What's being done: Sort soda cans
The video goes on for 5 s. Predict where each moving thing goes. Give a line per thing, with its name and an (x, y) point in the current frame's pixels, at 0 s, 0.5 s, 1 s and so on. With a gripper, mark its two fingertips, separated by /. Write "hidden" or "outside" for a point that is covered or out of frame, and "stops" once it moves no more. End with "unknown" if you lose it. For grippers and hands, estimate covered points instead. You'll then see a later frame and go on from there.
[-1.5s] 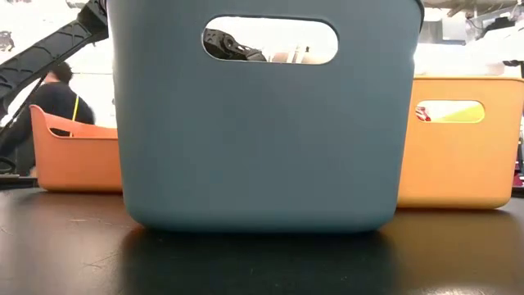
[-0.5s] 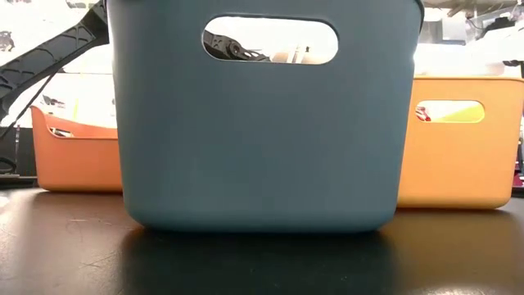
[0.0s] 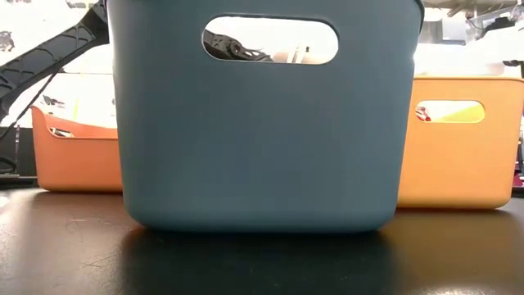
left gripper: (246, 152)/(295, 152) (249, 153)/(295, 153) (252, 154)/(295, 154) (255, 154)/(292, 154) (253, 150)/(289, 150) (246, 127)/(282, 127) (229, 82)/(265, 82) (200, 37)/(232, 37) (153, 44)/(186, 44) (144, 81)/(177, 81) (147, 111)/(181, 111)

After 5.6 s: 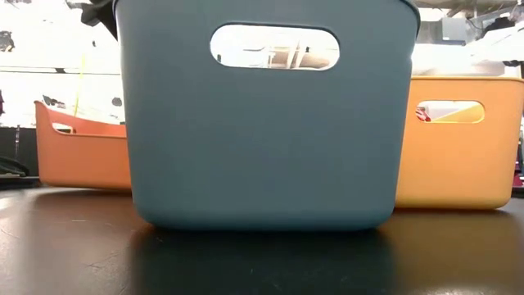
left gripper: (147, 111)/(184, 111) (145, 104)/(187, 104) (148, 90)/(192, 90) (170, 71)/(212, 69) (208, 70)/(248, 63) (246, 90)/(284, 82) (236, 90)/(273, 84) (215, 84)/(251, 81) (193, 79)/(230, 78) (187, 78)/(224, 78) (186, 78)/(223, 78)
right gripper: outside outside outside outside outside outside outside outside (274, 107)/(319, 111) (273, 121)/(316, 125) (272, 138)/(311, 142)

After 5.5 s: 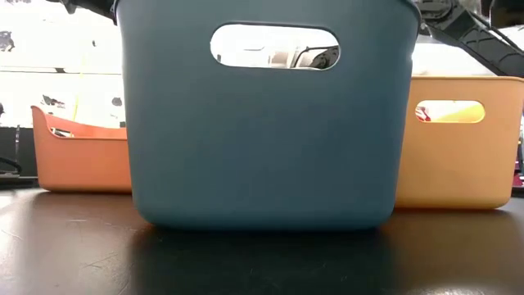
blue soda can: hidden hidden (273, 59) (256, 46) hidden hidden hidden hidden hidden hidden hidden
left gripper: (184, 78)/(221, 78) (184, 78)/(221, 78) (184, 78)/(221, 78) (184, 78)/(221, 78) (187, 83)/(224, 83) (189, 87)/(226, 87) (191, 89)/(228, 89) (192, 90)/(229, 90) (192, 90)/(229, 90) (188, 86)/(225, 86) (180, 78)/(217, 78)
right gripper: (270, 156)/(307, 160) (270, 143)/(307, 147) (264, 75)/(298, 83) (242, 32)/(279, 41) (227, 62)/(260, 68) (222, 97)/(252, 101) (217, 109)/(248, 113) (213, 118)/(246, 122) (213, 113)/(248, 117) (209, 98)/(240, 101) (201, 74)/(221, 74)

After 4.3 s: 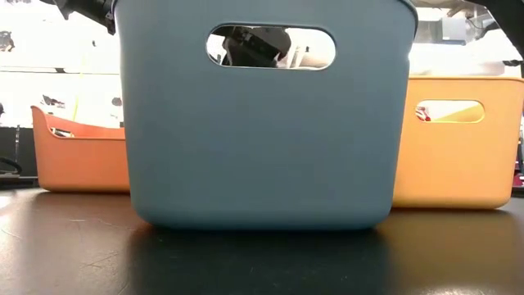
left gripper: (192, 90)/(229, 90) (182, 80)/(219, 80) outside outside (135, 37)/(156, 25) outside outside outside outside outside outside
right gripper: (213, 111)/(250, 115) (203, 80)/(226, 81) outside outside outside outside outside outside outside outside outside

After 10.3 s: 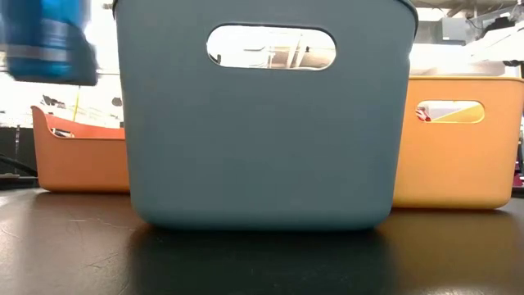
left gripper: outside outside (143, 78)/(180, 78) (145, 125)/(182, 125) (154, 120)/(191, 120) (156, 119)/(192, 119) (154, 119)/(194, 119) (151, 117)/(196, 117) outside outside outside

